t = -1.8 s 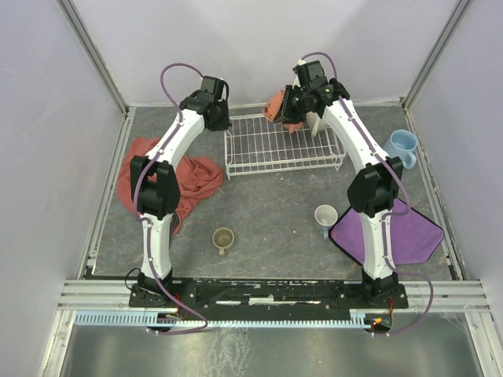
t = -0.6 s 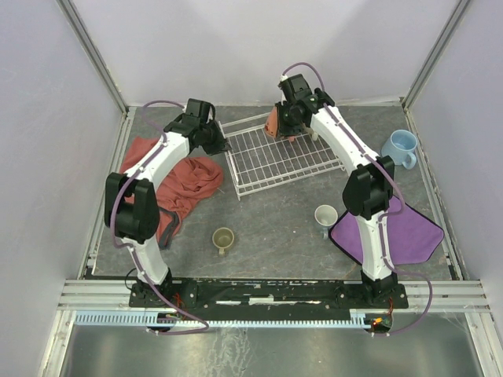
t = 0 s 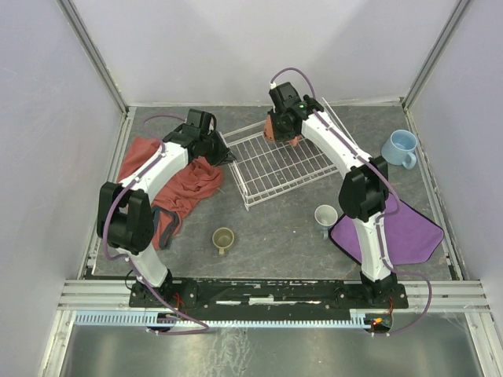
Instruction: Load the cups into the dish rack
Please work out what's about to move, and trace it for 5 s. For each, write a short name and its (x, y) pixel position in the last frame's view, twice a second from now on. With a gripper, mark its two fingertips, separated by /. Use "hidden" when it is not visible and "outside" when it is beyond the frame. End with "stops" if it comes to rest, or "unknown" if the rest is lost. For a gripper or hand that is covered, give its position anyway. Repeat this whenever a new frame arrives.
robot's left gripper: (236, 160)/(236, 159) (235, 166)/(246, 158) (219, 155)/(238, 140) (216, 152)/(234, 137) (214, 154)/(234, 141) (210, 164)/(231, 153) (225, 178)/(246, 173) (255, 190)/(276, 188) (286, 218)/(310, 215) (303, 220)/(327, 213) (307, 217)/(330, 211)
robot's right gripper: (278, 140)/(281, 140) (279, 146)/(282, 145) (277, 150)/(280, 149) (274, 146)/(278, 145) (271, 149)/(281, 147) (273, 146)/(284, 144) (293, 153)/(306, 151) (333, 160)/(350, 162) (355, 162)/(377, 169) (363, 162)/(384, 172) (359, 162)/(380, 171)

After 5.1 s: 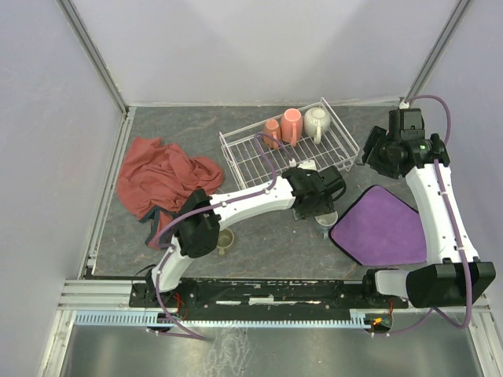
grey-blue mug with white interior: (325, 219) (326, 219) (325, 218) (315, 220) (314, 186) (284, 148) (292, 136) (299, 130) (299, 128) (297, 126) (296, 125)
robot's left gripper: (305, 216)/(327, 211) (308, 218)/(319, 216) (313, 216)/(314, 216) (306, 219)/(306, 219) (300, 180)/(300, 180) (272, 151)/(272, 151) (283, 137)/(284, 137) (288, 135)/(289, 135) stops
robot's right gripper: (359, 162)/(379, 171) (357, 161)/(377, 170) (357, 162)/(377, 171) (354, 161)/(373, 170) (341, 151)/(357, 160) (319, 146)/(327, 159) (313, 142)/(315, 157) (301, 138)/(300, 151) (295, 136)/(293, 146) (294, 135)/(292, 142) (292, 138)/(292, 141)

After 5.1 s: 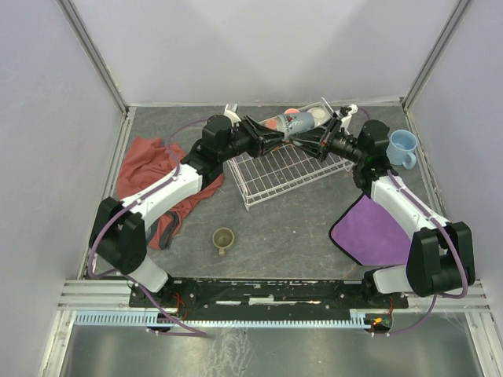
grey-blue mug with white interior: (296, 125) (284, 126) (261, 132) (249, 142) (250, 143) (249, 141) hidden hidden (249, 141) stops
robot's left gripper: (283, 138)/(285, 133) (239, 140)/(247, 130) (221, 152)/(235, 139) (215, 157)/(233, 142) (211, 166)/(228, 150) (208, 168)/(225, 152) (207, 170)/(224, 154) (202, 182)/(220, 168) (198, 218)/(214, 210) (205, 234)/(220, 231) (207, 235)/(218, 234)
robot's right gripper: (291, 137)/(291, 140) (275, 138)/(277, 140) (262, 146)/(265, 147) (255, 156)/(258, 155) (255, 154)/(259, 153) (254, 154)/(257, 153) (254, 150)/(257, 149) (251, 156)/(263, 151) (254, 146)/(268, 142) (268, 141)/(284, 138) (283, 143)/(299, 141)

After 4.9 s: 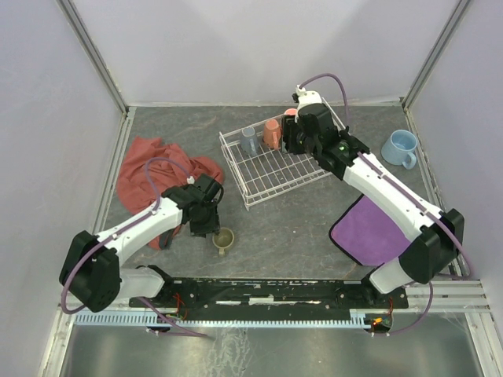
small olive cup: (223, 240) (225, 235) (226, 210) (237, 175) (248, 156) (250, 153) (249, 151) (248, 149) (248, 148) (249, 144) (264, 160)
robot's left gripper: (205, 235)/(218, 233) (215, 239)/(217, 239) (222, 219)/(223, 219) (231, 180)/(232, 180) (246, 160)/(246, 159) (249, 157)/(249, 156) (248, 156)/(249, 155) (248, 153)/(248, 153) (248, 154)/(248, 153) (229, 161)/(236, 149) (212, 172)/(219, 159)
robot's right gripper: (281, 141)/(297, 138) (287, 145)/(304, 143) (280, 160)/(297, 160) (274, 172)/(282, 184) (273, 166)/(274, 181) (258, 165)/(257, 174) (253, 160)/(252, 168) (250, 157)/(249, 165) (248, 158)/(248, 161) (246, 155)/(247, 158) (266, 171)/(270, 171)

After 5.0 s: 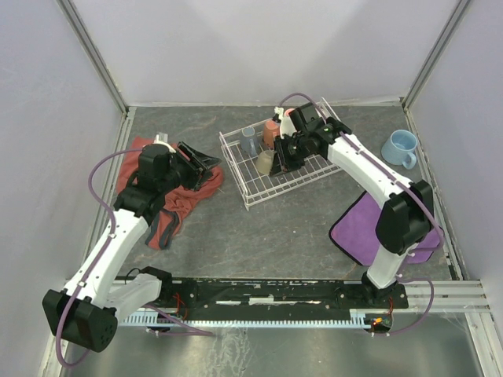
small olive cup: (266, 163) (267, 167) (258, 171) (253, 173) stops
robot's left gripper: (212, 172)/(220, 160) (212, 174)/(220, 162) (209, 176)/(218, 164) (206, 176)/(214, 164) (205, 177)/(214, 165) (205, 178)/(214, 166) (209, 175)/(221, 165) (222, 169)/(236, 162) (224, 170)/(238, 164) (230, 169)/(243, 163) (232, 170)/(245, 164)
robot's right gripper: (271, 175)/(274, 174) (276, 178)/(280, 176) (265, 181)/(268, 179) (260, 182)/(263, 180) (258, 185)/(265, 179) (258, 183)/(268, 175) (283, 159)/(296, 154) (339, 124)/(354, 127) (363, 110)/(378, 113) (379, 117)/(395, 119) (387, 126)/(403, 129)

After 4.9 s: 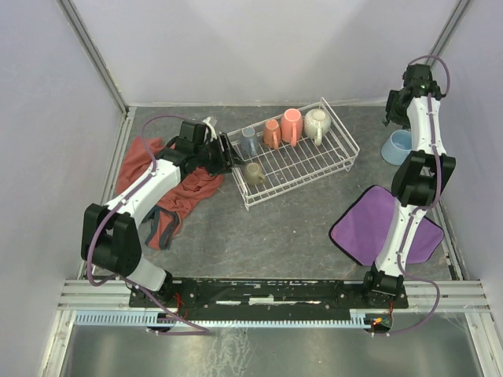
large light blue mug: (400, 148) (400, 148) (398, 148) (394, 148) (384, 139) (363, 117) (342, 95) (326, 88) (313, 90) (304, 91) (304, 91)
robot's left gripper: (232, 170)/(245, 164) (232, 169)/(245, 163) (232, 169)/(245, 163) (236, 165)/(250, 159) (250, 156)/(260, 153) (273, 153)/(278, 158) (294, 143)/(294, 148) (306, 137)/(304, 140) (310, 123)/(308, 128) (313, 120)/(312, 122) (313, 118)/(313, 119)
robot's right gripper: (387, 124)/(404, 127) (382, 136)/(397, 139) (381, 144)/(390, 145) (384, 144)/(387, 144) (380, 121)/(383, 123) (372, 93)/(372, 96) (355, 66)/(354, 70) (324, 71)/(322, 74) (312, 71)/(310, 74) (307, 72)/(306, 75) (307, 74)/(306, 77)

